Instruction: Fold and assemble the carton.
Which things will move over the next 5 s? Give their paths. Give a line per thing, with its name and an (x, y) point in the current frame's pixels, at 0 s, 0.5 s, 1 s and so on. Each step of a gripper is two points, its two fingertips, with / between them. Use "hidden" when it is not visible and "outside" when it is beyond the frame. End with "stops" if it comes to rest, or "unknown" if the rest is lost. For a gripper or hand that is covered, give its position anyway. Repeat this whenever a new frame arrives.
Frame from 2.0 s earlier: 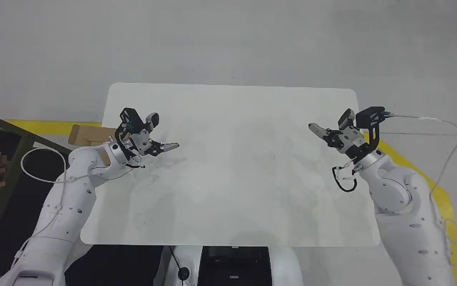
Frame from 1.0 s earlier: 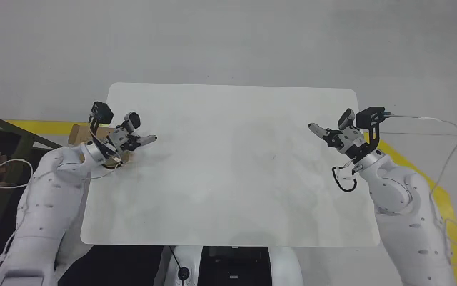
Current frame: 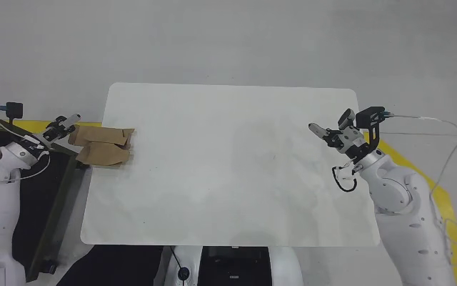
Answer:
brown cardboard carton: (102, 145) (102, 145) (102, 145) (102, 145) (102, 145) (102, 145) (101, 136) (101, 114) (131, 93) (166, 90) (203, 113)
robot's left gripper: (69, 121)/(78, 116) (69, 121)/(78, 116) (46, 126)/(49, 109) (49, 143)/(56, 119) (68, 151)/(76, 127) (77, 145)/(80, 126) (73, 125)/(73, 124) (72, 96)/(72, 96) (104, 70)/(104, 70) (143, 56)/(143, 56) (184, 75)/(184, 75)

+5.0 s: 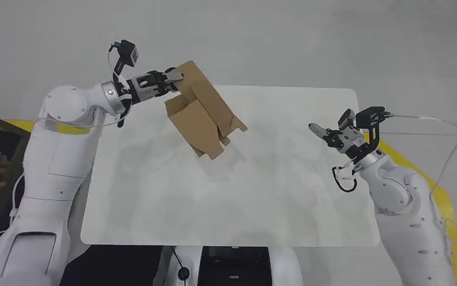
brown cardboard carton: (203, 113) (208, 119) (208, 119) (210, 121) (214, 129) (219, 138) (222, 147) (221, 159) stops
robot's left gripper: (184, 75)/(184, 75) (190, 82)/(190, 82) (190, 82)/(190, 82) (192, 84)/(192, 84) (207, 94)/(207, 94) (221, 103)/(221, 103) (221, 104)/(221, 103) (224, 118)/(225, 118) (228, 121)/(228, 121) stops
robot's right gripper: (308, 127)/(339, 112) (308, 127)/(339, 112) (308, 127)/(339, 112) (293, 135)/(314, 121) (274, 147)/(274, 144) (257, 157)/(250, 155) (256, 160)/(248, 157) (255, 161)/(243, 160) (242, 163)/(236, 163) (238, 164)/(235, 163) (236, 164)/(236, 164)

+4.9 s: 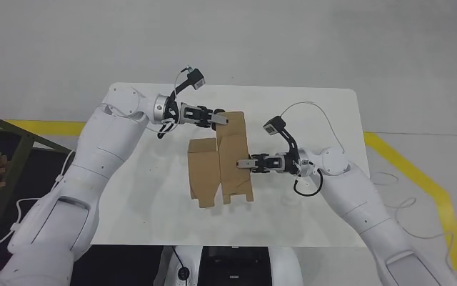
brown cardboard carton: (221, 162) (220, 162) (236, 138) (249, 122) (252, 117) (252, 115) (251, 114) (244, 125) (247, 143) (253, 139) (258, 134)
robot's left gripper: (229, 122)/(229, 121) (224, 116)/(224, 112) (202, 102)/(200, 83) (212, 113)/(212, 93) (225, 123)/(230, 106) (234, 117)/(235, 112) (232, 111)/(232, 111) (225, 120)/(225, 120) (229, 136)/(229, 136) (230, 136)/(230, 136) (224, 120)/(224, 111)
robot's right gripper: (236, 164)/(236, 164) (236, 164)/(236, 164) (250, 143)/(250, 144) (262, 129)/(262, 129) (263, 121)/(263, 121) (262, 121)/(262, 121) (266, 123)/(261, 127) (286, 141)/(271, 139) (281, 144)/(268, 142) (266, 143)/(265, 143) (280, 130)/(280, 130)

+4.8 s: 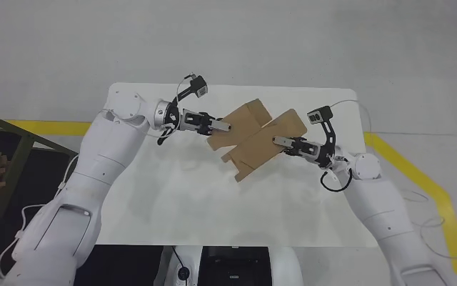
brown cardboard carton: (256, 137) (261, 129) (265, 120) (264, 120) (264, 120) (264, 120) (264, 119) (262, 118) (261, 117) (248, 129) (244, 142)
robot's left gripper: (229, 131)/(230, 127) (224, 121)/(226, 105) (227, 119)/(226, 101) (225, 114)/(222, 96) (229, 111)/(229, 94) (232, 109)/(236, 97) (233, 109)/(238, 104) (235, 108)/(237, 107) (235, 105)/(236, 105) (236, 115)/(236, 115) (238, 131)/(238, 131)
robot's right gripper: (273, 138)/(272, 139) (279, 127)/(279, 127) (277, 127)/(277, 127) (276, 127)/(276, 127) (275, 127)/(275, 127) (275, 127)/(275, 127) (275, 127)/(275, 127) (276, 126)/(276, 126) (286, 125)/(281, 129) (300, 140)/(291, 133) (279, 156)/(263, 145)

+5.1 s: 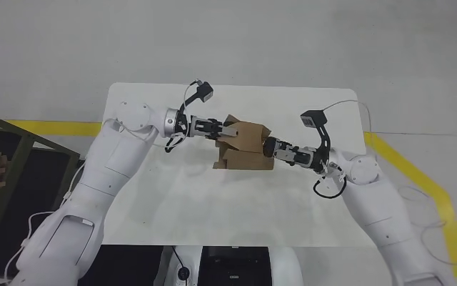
brown cardboard carton: (243, 144) (243, 149) (251, 152) (253, 153) (255, 154) (257, 151) (254, 152) (250, 153) (251, 153) (252, 153) (246, 157)
robot's left gripper: (238, 133)/(238, 133) (240, 139)/(240, 139) (240, 141)/(240, 141) (241, 142)/(241, 142) (239, 142)/(240, 141) (234, 140)/(229, 137) (243, 143)/(237, 142) (246, 144)/(244, 145) (240, 139)/(235, 138) (234, 138)/(232, 137) (228, 133)/(225, 130)
robot's right gripper: (278, 155)/(262, 145) (276, 151)/(260, 147) (263, 147)/(254, 147) (255, 149)/(253, 148) (254, 148)/(253, 148) (254, 146)/(254, 146) (250, 144)/(250, 144) (244, 148)/(244, 148) (249, 144)/(249, 144) (249, 148)/(248, 148) (244, 153)/(244, 153)

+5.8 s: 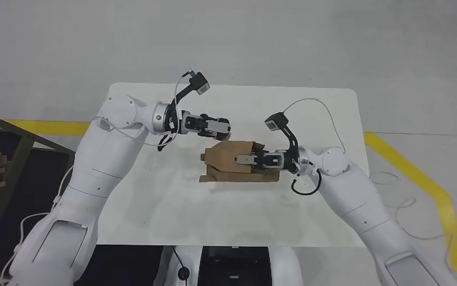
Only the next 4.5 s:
brown cardboard carton: (236, 162) (238, 163) (250, 149) (253, 144) (251, 143) (253, 139) (259, 131) (259, 126) stops
robot's left gripper: (229, 130)/(229, 129) (232, 133)/(231, 131) (228, 129)/(228, 128) (231, 130)/(232, 130) (230, 129)/(231, 128) (232, 131)/(233, 131) (235, 135)/(236, 136) (239, 140)/(241, 141) stops
robot's right gripper: (235, 159)/(235, 159) (235, 158)/(234, 158) (250, 141)/(250, 141) (251, 139)/(250, 139) (248, 140)/(248, 140) (252, 132)/(252, 132) (256, 124)/(256, 124) (258, 119)/(258, 119) (249, 125)/(249, 125) (246, 128)/(246, 128)

